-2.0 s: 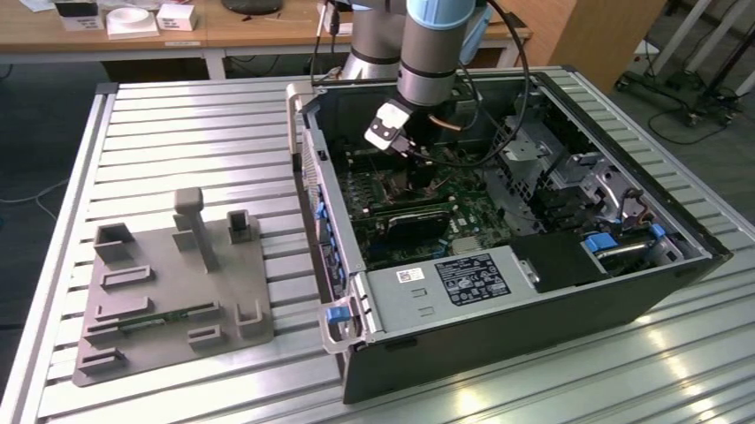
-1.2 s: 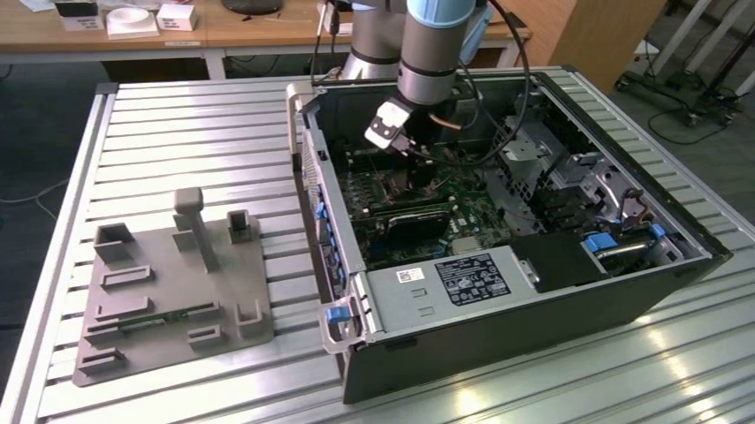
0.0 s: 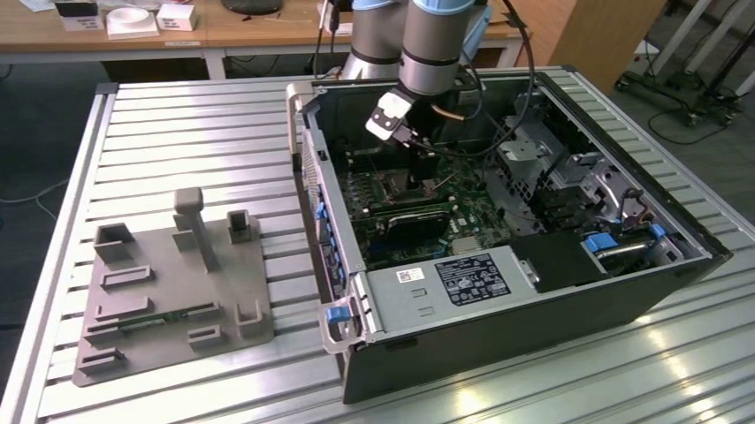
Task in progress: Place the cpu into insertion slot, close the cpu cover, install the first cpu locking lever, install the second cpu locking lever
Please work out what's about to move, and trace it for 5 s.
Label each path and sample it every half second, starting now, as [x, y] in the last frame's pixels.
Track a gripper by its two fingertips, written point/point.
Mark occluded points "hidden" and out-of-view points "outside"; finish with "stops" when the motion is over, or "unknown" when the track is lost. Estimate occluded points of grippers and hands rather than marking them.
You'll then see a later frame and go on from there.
gripper: [413, 191]/[402, 167] [413, 190]/[403, 166] [411, 186]/[404, 172] [409, 183]/[406, 176] [408, 179]/[408, 179] stops

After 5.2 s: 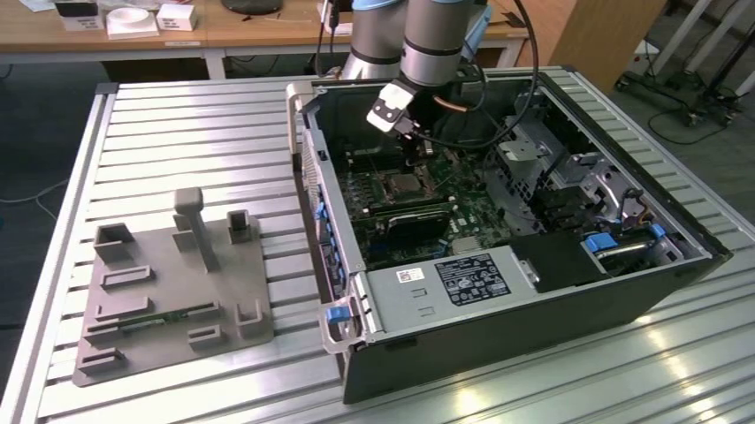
gripper: [408, 175]/[408, 175] [409, 175]/[409, 175] [413, 174]/[413, 174] [416, 174]/[416, 174] [417, 172]/[417, 172] [418, 168]/[418, 168] [420, 168]/[420, 168] [424, 167]/[424, 167] [425, 163]/[425, 163] [427, 158]/[427, 158] [435, 157]/[435, 157]

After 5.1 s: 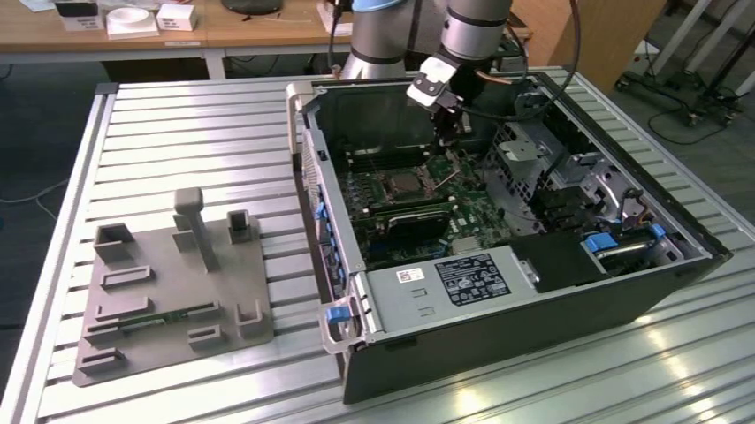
gripper: [437, 157]/[437, 157] [444, 155]/[444, 155] [447, 153]/[447, 153] [451, 152]/[451, 152] [453, 152]/[453, 152] [455, 152]/[455, 152] [456, 152]/[456, 152] [457, 152]/[457, 152] [459, 151]/[459, 151] stops

